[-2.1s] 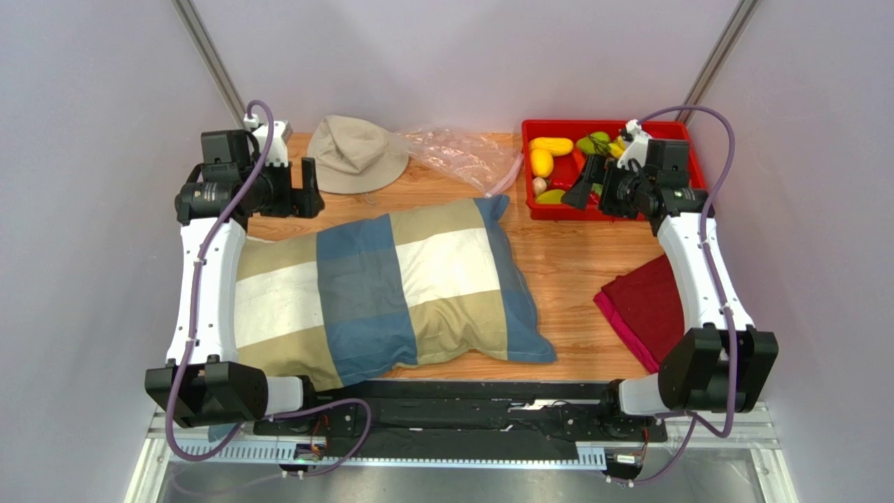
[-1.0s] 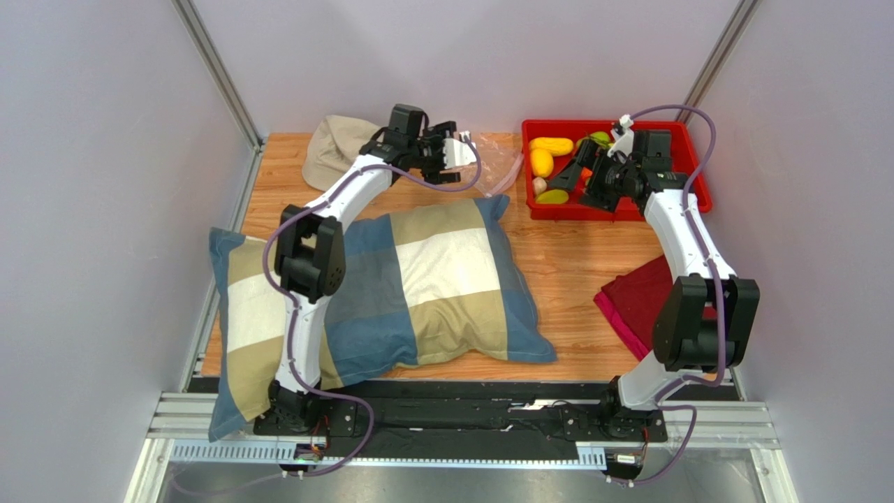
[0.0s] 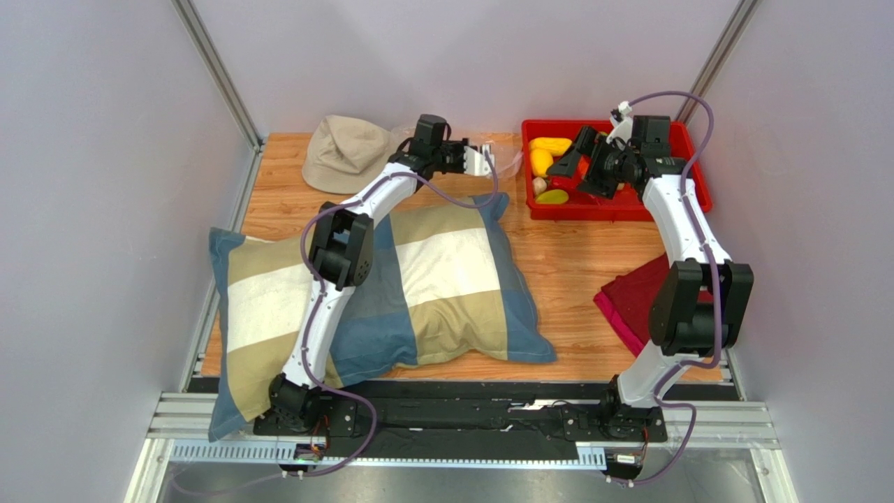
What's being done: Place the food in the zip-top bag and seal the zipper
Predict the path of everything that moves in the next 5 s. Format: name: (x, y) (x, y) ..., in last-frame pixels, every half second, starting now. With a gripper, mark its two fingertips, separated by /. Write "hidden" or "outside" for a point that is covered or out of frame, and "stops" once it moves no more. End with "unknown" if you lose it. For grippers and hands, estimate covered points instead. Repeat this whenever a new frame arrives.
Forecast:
clear zip-top bag: (461, 155) (452, 111) (459, 114) (462, 119) (463, 124) (466, 131) (473, 141) (455, 156) (446, 155) (437, 155) (437, 152)
robot's left gripper: (470, 154)/(470, 154) (445, 100)/(445, 100) (448, 132)/(448, 132) (455, 135)/(455, 135) (457, 138)/(457, 138) (460, 139)/(460, 139) (447, 134)/(460, 159) (441, 110)/(463, 125) (457, 137)/(478, 145) (447, 138)/(467, 143) (444, 127)/(450, 128)
robot's right gripper: (547, 172)/(574, 187) (542, 137)/(558, 158) (509, 122)/(516, 142) (510, 121)/(514, 140) (515, 114)/(517, 133) (514, 122)/(515, 132) (515, 132)/(515, 132) (493, 139)/(493, 139) (482, 137)/(482, 137) (467, 133)/(467, 133) (464, 130)/(464, 130)

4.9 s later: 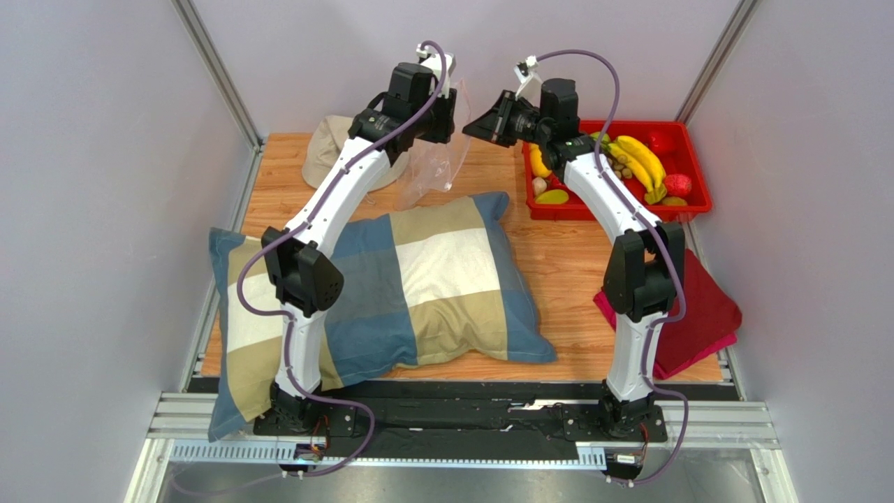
robot's left gripper: (441, 126)/(453, 129) (430, 128)/(430, 128) (447, 125)/(447, 125) (462, 135)/(462, 135) stops
robot's right gripper: (464, 130)/(464, 130) (498, 135)/(498, 135) (503, 139)/(518, 144) (547, 149)/(571, 153) (539, 193)/(565, 189) (546, 192)/(572, 187) (544, 193)/(573, 185) (551, 190)/(577, 174) (561, 168)/(591, 173) (552, 159)/(581, 176) (552, 181)/(578, 196)

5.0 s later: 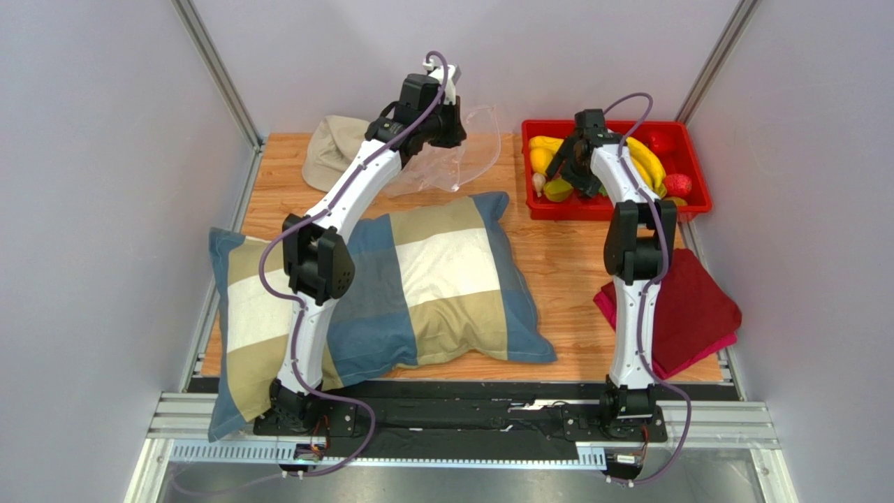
yellow-green starfruit: (559, 187) (563, 180) (551, 95) (488, 114) (471, 143) (424, 185) stops
yellow lemon: (542, 162) (542, 162) (542, 162) (542, 162) (542, 162) (542, 162) (542, 162) (542, 162) (542, 162) (543, 159) (554, 93)
robot's left gripper: (465, 136)/(465, 136) (466, 136)/(466, 136) (467, 136)/(467, 136) (464, 130)/(464, 130) (466, 112)/(466, 112) (460, 107)/(460, 107) (460, 106)/(460, 106) (460, 108)/(460, 108) (460, 109)/(460, 109) (460, 111)/(460, 111) (465, 115)/(465, 115)
robot's right gripper: (552, 181)/(578, 196) (558, 175)/(571, 183) (542, 93)/(553, 100) (478, 113)/(489, 117) (469, 125)/(487, 127) (505, 114)/(533, 116) (532, 140)/(555, 144) (534, 153)/(554, 155) (533, 158)/(554, 159) (536, 169)/(555, 169) (544, 113)/(563, 113)

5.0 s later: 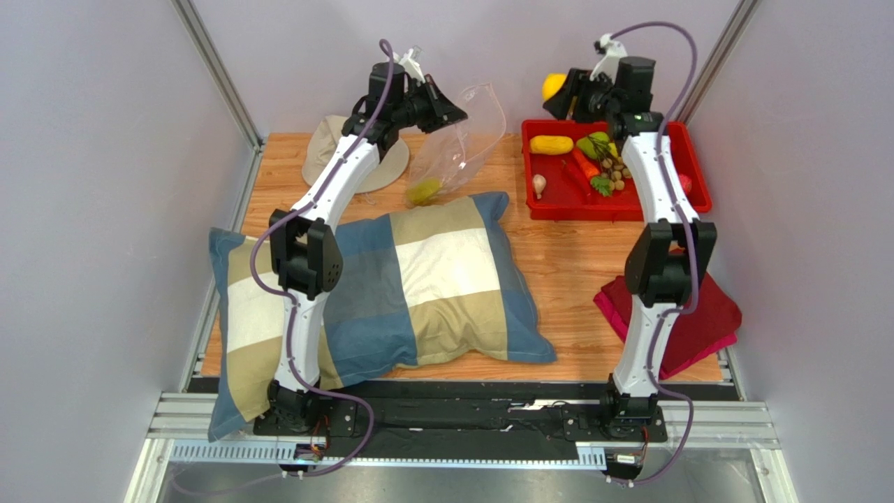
yellow lemon: (555, 88) (488, 99) (454, 163) (434, 174) stops
red chili pepper: (576, 179) (576, 179) (576, 179) (576, 179) (576, 179) (576, 179) (575, 153) (553, 75) (477, 121) (440, 186) (440, 186)
robot's right gripper: (544, 106)/(564, 107) (482, 119)/(500, 115) (473, 136)/(501, 131) (566, 125)/(594, 124) (563, 180)/(582, 175) (570, 186)/(582, 182) (572, 158)/(576, 157) (544, 63)/(549, 64) (477, 112)/(486, 109) (503, 94)/(538, 87) (614, 130)/(649, 126)

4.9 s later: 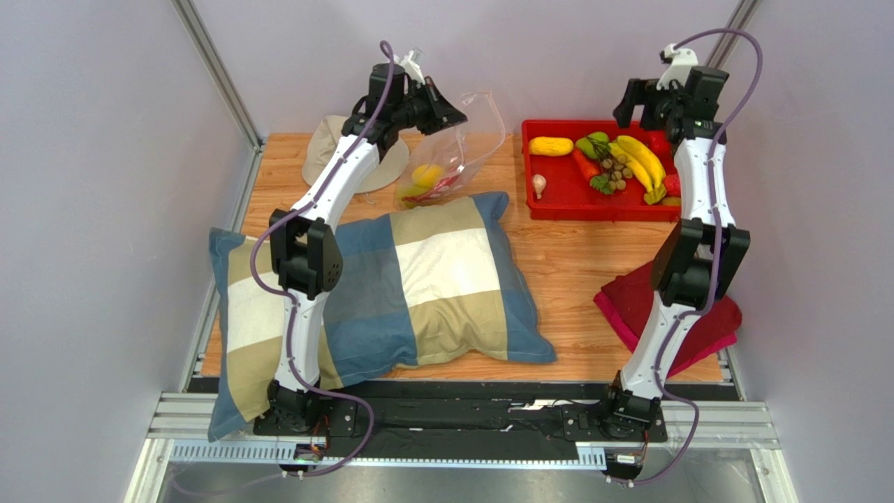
yellow banana bunch: (640, 165) (642, 167) (640, 167) (630, 159) (641, 137) (625, 76) (517, 69) (474, 99) (476, 115) (463, 148) (459, 159)
orange carrot with green top: (590, 170) (590, 170) (588, 171) (575, 177) stops
robot's right gripper: (613, 113)/(648, 110) (624, 153)/(657, 143) (622, 159)/(650, 148) (633, 154)/(635, 153) (649, 134)/(655, 132) (638, 65)/(646, 65) (528, 53)/(535, 50) (480, 85)/(488, 80) (472, 110)/(493, 96) (495, 101)/(522, 90) (621, 128)/(648, 132)

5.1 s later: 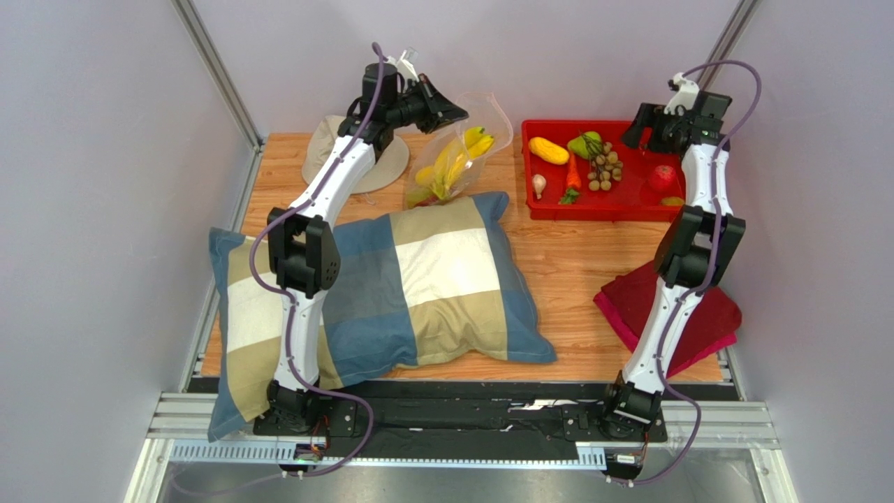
yellow-green starfruit: (420, 194) (420, 194) (420, 194) (438, 194) stops
yellow lemon: (427, 176) (427, 176) (429, 176) (446, 181) stops
red chili pepper: (439, 193) (439, 193) (439, 193) (457, 189) stops
brown longan bunch: (605, 168) (605, 168) (602, 165) (611, 128) (577, 61) (491, 93) (485, 122) (485, 127) (488, 127) (480, 138) (473, 150)
robot's right gripper: (620, 138)/(648, 140) (577, 132)/(602, 121) (590, 143)/(591, 143) (608, 105)/(608, 105) (596, 13)/(597, 13) (497, 50)/(497, 50) (495, 93)/(495, 93) (490, 95)/(491, 95) (504, 101)/(504, 101) (471, 114)/(496, 109) (501, 126)/(524, 127)

